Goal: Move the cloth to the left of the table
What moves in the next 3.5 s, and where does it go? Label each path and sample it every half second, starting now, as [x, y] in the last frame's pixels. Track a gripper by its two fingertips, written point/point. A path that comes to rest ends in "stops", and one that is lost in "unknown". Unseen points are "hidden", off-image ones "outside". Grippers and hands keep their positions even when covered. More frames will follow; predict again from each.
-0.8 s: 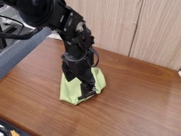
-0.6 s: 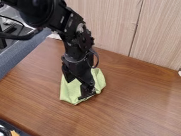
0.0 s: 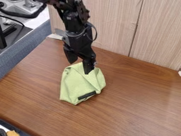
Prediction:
light green cloth: [81, 83] [81, 84] [82, 83] [82, 76] [76, 62] [69, 60] [65, 62] [62, 65]
black stick: [87, 95] [87, 96] [87, 93] [88, 84] [83, 69] [76, 66] [73, 67] [69, 68]
black robot gripper: [72, 63]/[87, 74] [75, 72]/[87, 82] [75, 74]/[87, 84] [75, 68]/[87, 78] [68, 55]/[80, 64] [60, 53]/[72, 61] [55, 52]/[68, 59] [50, 51]/[64, 57]

